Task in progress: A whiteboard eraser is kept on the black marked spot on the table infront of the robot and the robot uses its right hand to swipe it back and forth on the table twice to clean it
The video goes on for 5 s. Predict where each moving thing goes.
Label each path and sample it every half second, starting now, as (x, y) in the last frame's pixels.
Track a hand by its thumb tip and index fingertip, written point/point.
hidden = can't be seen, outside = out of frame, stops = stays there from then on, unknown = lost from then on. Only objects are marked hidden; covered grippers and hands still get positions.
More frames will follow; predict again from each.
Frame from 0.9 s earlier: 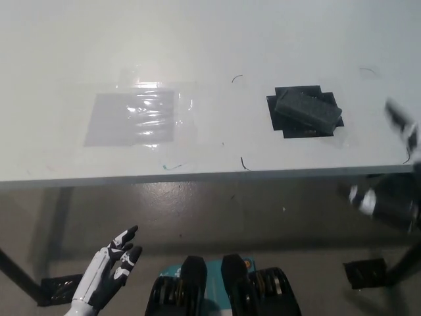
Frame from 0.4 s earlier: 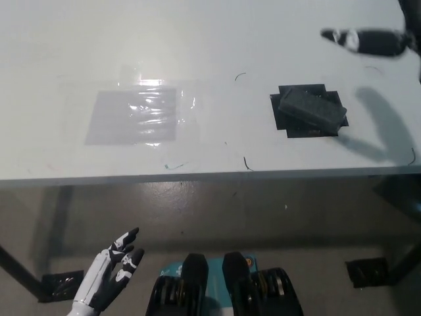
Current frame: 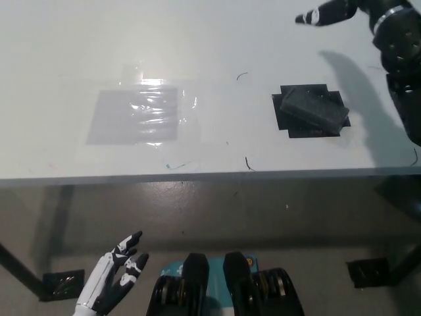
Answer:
dark whiteboard eraser: (312, 110) (312, 110) (312, 110) (312, 110) (312, 110) (312, 110) (311, 109) (306, 105) (310, 104) (289, 120) (233, 132)
left robot hand: (147, 254)/(141, 232) (156, 267)/(152, 237) (163, 272)/(160, 237) (166, 271)/(162, 234) (168, 271)/(164, 234) (170, 271)/(166, 233) (170, 269)/(167, 232) (170, 267)/(167, 230) (171, 264)/(168, 226) (165, 261)/(162, 224) (165, 261)/(162, 224)
right robot hand: (296, 20)/(329, 0) (323, 89)/(333, 43) (320, 99)/(326, 45) (310, 100)/(316, 45) (303, 101)/(309, 47) (295, 120)/(301, 68) (289, 125)/(298, 78) (289, 104)/(309, 69) (292, 102)/(311, 76) (274, 122)/(295, 89) (214, 136)/(232, 103)

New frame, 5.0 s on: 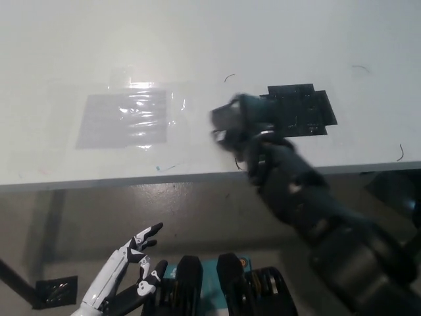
dark whiteboard eraser: (233, 132) (145, 163) (240, 130) (379, 128) (418, 128) (375, 124) (299, 127) (271, 128) (285, 126) (308, 122) (318, 120)
left robot hand: (165, 261)/(162, 224) (168, 260)/(165, 222) (167, 259)/(164, 220) (165, 258)/(162, 219) (164, 260)/(161, 222) (164, 262)/(161, 224) (164, 262)/(161, 223) (164, 261)/(160, 223) (162, 262)/(159, 225) (158, 266)/(154, 229) (157, 268)/(153, 231)
right robot hand: (214, 136)/(232, 103) (125, 166)/(139, 133) (222, 134)/(234, 101) (360, 127)/(379, 99) (402, 128)/(418, 101) (354, 123)/(373, 97) (274, 126)/(291, 101) (244, 128)/(263, 89) (257, 117)/(280, 81) (282, 65)/(323, 23) (287, 53)/(336, 3)

